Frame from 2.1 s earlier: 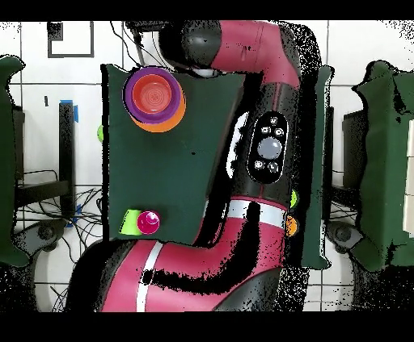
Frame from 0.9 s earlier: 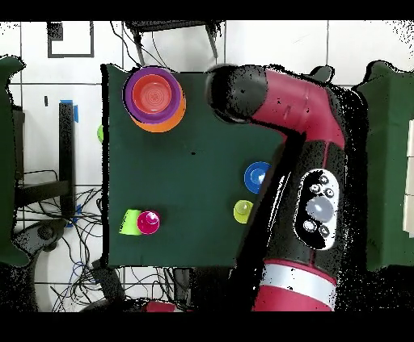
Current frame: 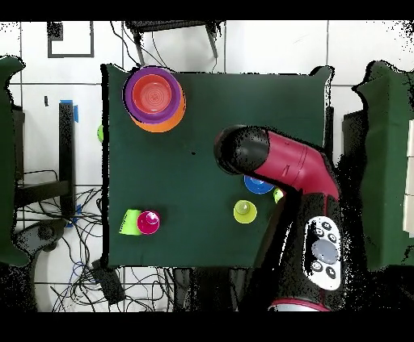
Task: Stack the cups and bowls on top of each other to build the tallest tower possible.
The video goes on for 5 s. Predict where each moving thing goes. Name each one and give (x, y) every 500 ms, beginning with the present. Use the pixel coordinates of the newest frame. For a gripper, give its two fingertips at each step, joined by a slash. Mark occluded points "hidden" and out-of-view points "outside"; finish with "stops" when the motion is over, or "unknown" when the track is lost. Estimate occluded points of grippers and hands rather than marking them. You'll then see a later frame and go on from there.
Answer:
robot gripper: (247, 154)/(238, 179) (246, 162)/(236, 188) (246, 170)/(235, 196) (244, 178)/(233, 203) (242, 182)/(232, 207) (242, 188)/(232, 213) (245, 196)/(235, 221) (248, 199)/(237, 223) (250, 200)/(240, 223) stops

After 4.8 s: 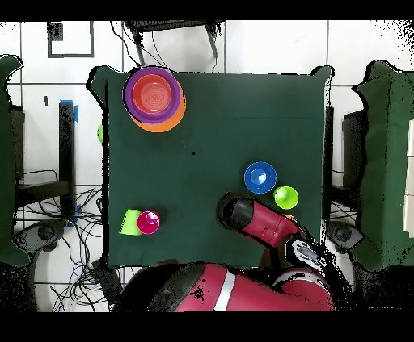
yellow plastic cup: hidden hidden hidden hidden hidden hidden hidden hidden hidden (182, 80) (170, 82)
robot gripper: (250, 201)/(241, 223) (249, 202)/(240, 221) (247, 201)/(238, 221) (246, 201)/(237, 220) (245, 199)/(236, 219) (231, 187)/(225, 207) (211, 164)/(207, 185) (197, 130)/(194, 153) (191, 86)/(188, 110) (184, 72)/(182, 96) (170, 70)/(168, 94)

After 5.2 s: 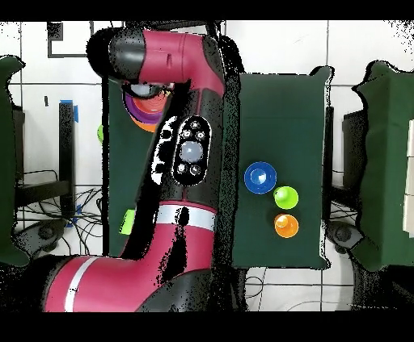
robot gripper: (165, 71)/(163, 95) (142, 76)/(140, 100) (137, 85)/(136, 109) (135, 89)/(135, 113) (137, 89)/(137, 112) (137, 92)/(137, 115) (139, 92)/(139, 115) (142, 92)/(142, 114) stops

